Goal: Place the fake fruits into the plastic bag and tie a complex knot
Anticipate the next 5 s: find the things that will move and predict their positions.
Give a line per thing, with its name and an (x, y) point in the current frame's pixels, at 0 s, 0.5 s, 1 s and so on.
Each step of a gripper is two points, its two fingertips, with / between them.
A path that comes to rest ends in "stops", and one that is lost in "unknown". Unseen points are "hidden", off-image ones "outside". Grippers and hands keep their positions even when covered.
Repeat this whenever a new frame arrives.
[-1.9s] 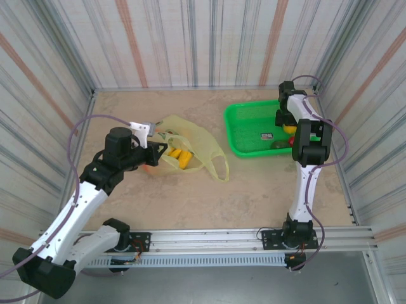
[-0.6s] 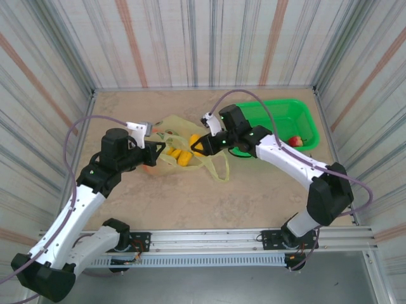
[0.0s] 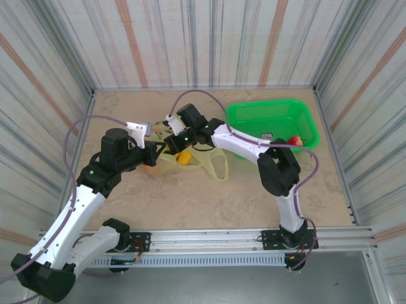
yellow lemon-like fruit: (171, 146) hidden hidden (185, 134) stops
red apple: (295, 141) (295, 141) (295, 141) (295, 141) (295, 141) (295, 141) (291, 139) (289, 136) (266, 129) (229, 123) (194, 146)
robot's right gripper: (161, 151)/(168, 146) (154, 153)/(166, 146) (166, 149)/(174, 144) (210, 127)/(219, 124) (276, 116)/(289, 123) (288, 128)/(301, 137) (287, 135)/(298, 144) (285, 133)/(295, 141) (286, 117)/(297, 125) (218, 126)/(230, 126) (184, 151)/(195, 146)

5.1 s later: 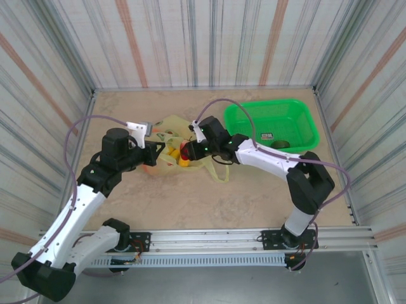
yellow lemon-like fruit: (185, 134) hidden (183, 136) (183, 136) (183, 136) (181, 138) (172, 144) (190, 166) (194, 174) (185, 172) (184, 171)
red apple: (187, 151) hidden (176, 165) (176, 165) (176, 165) (176, 165) (176, 165) (179, 167) (189, 189) (178, 178) (175, 175)
translucent yellow plastic bag: (184, 146) (182, 148) (182, 148) (182, 148) (182, 148) (182, 147) (179, 147) (193, 159) (194, 166) stops
yellow banana bunch: (180, 156) (178, 159) (179, 159) (180, 159) (180, 158) (180, 158) (181, 156) (206, 182) (215, 189) stops
robot's left gripper: (164, 145)/(164, 145) (164, 145)/(164, 145) (163, 145)/(164, 145) (163, 145)/(164, 145) (163, 145)/(164, 145) (163, 145)/(163, 145) (162, 144)/(162, 144) (140, 127)/(140, 127) (156, 119)/(157, 119) stops
robot's right gripper: (182, 152)/(193, 148) (156, 164)/(168, 157) (164, 162)/(176, 155) (195, 138)/(207, 134) (234, 129)/(247, 131) (206, 176)/(220, 168) (212, 182)/(212, 182) (215, 122)/(215, 122) (223, 118)/(223, 118) (227, 121)/(244, 118) (277, 156)/(277, 156)

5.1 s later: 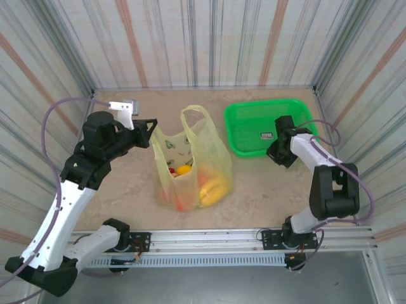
yellow lemon-like fruit: (184, 171) (183, 171) (184, 172) (184, 172) (185, 171) (186, 170) (189, 168) (191, 165) stops
red apple: (174, 175) (174, 175) (175, 175) (176, 176) (177, 177) (180, 178) (182, 176) (184, 172) (182, 168) stops
green plastic basket: (271, 127) (266, 104) (265, 99) stops
robot's left gripper: (156, 122)/(156, 122) (157, 123)/(157, 123) (162, 125)/(162, 125) (161, 128)/(161, 128) (162, 128)/(162, 128) (150, 124)/(163, 130) (162, 145)/(175, 156) (179, 137)/(184, 144) (182, 140)/(182, 140) (179, 138)/(180, 138) (179, 138)/(179, 138)
robot's right gripper: (276, 160)/(276, 161) (268, 127)/(268, 127) (213, 110)/(222, 105) (161, 153)/(170, 133) (153, 144)/(159, 125) (160, 135)/(160, 134) (161, 135)/(161, 134) (161, 138)/(161, 138) (174, 132)/(177, 118) (208, 122)/(221, 107) (196, 111)/(207, 95)

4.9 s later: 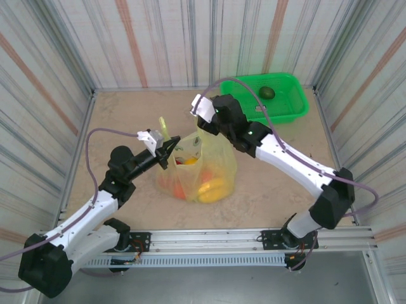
yellow banana bunch: (213, 189) (211, 180) (212, 175) (214, 174) (214, 174) (214, 174) (214, 174) (215, 175) (215, 175) stops
robot's right gripper: (200, 116)/(211, 100) (182, 106)/(191, 94) (201, 104)/(202, 102) (214, 111)/(224, 99) (232, 119)/(245, 103) (216, 132)/(222, 109) (206, 126)/(208, 109) (203, 127)/(203, 126) (213, 131)/(217, 111) (205, 135)/(205, 116) (204, 129)/(204, 128)

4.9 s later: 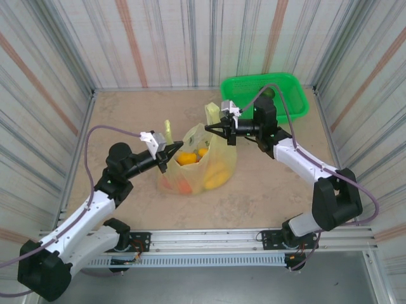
yellow lemon-like fruit: (187, 159) (187, 165) (190, 157) (192, 156) (193, 156) stops
translucent yellow plastic bag: (199, 158) (191, 166) (195, 158) (196, 159) (197, 162) (198, 164) stops
yellow banana bunch: (215, 175) (207, 187) (213, 176) stops
robot's left gripper: (182, 143)/(182, 143) (188, 140)/(188, 140) (187, 140)/(187, 140) (193, 139)/(194, 139) (189, 137)/(193, 142) (187, 134)/(197, 145) (188, 134)/(195, 143) (196, 140)/(198, 144) (196, 141)/(196, 141) (196, 144)/(196, 144) (198, 146)/(198, 146)
robot's right gripper: (205, 128)/(205, 128) (198, 138)/(198, 138) (199, 128)/(199, 128) (201, 133)/(201, 133) (200, 134)/(200, 134) (192, 140)/(192, 140) (194, 145)/(194, 145) (195, 145)/(195, 145) (200, 150)/(205, 134) (206, 128)/(214, 119) (201, 126)/(209, 127)

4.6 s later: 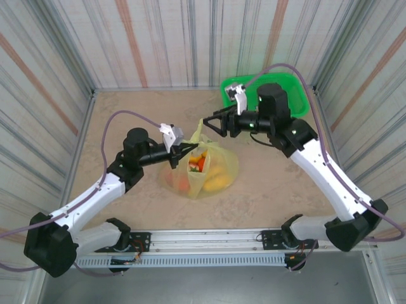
robot's right gripper: (205, 122)/(214, 116) (201, 127)/(208, 128) (202, 129)/(202, 129) (203, 128)/(203, 128) (205, 124)/(205, 124) (207, 132)/(207, 132) (204, 157)/(204, 157) (209, 146)/(209, 146) (209, 149)/(209, 149) (209, 142)/(213, 141) (206, 130)/(211, 130)

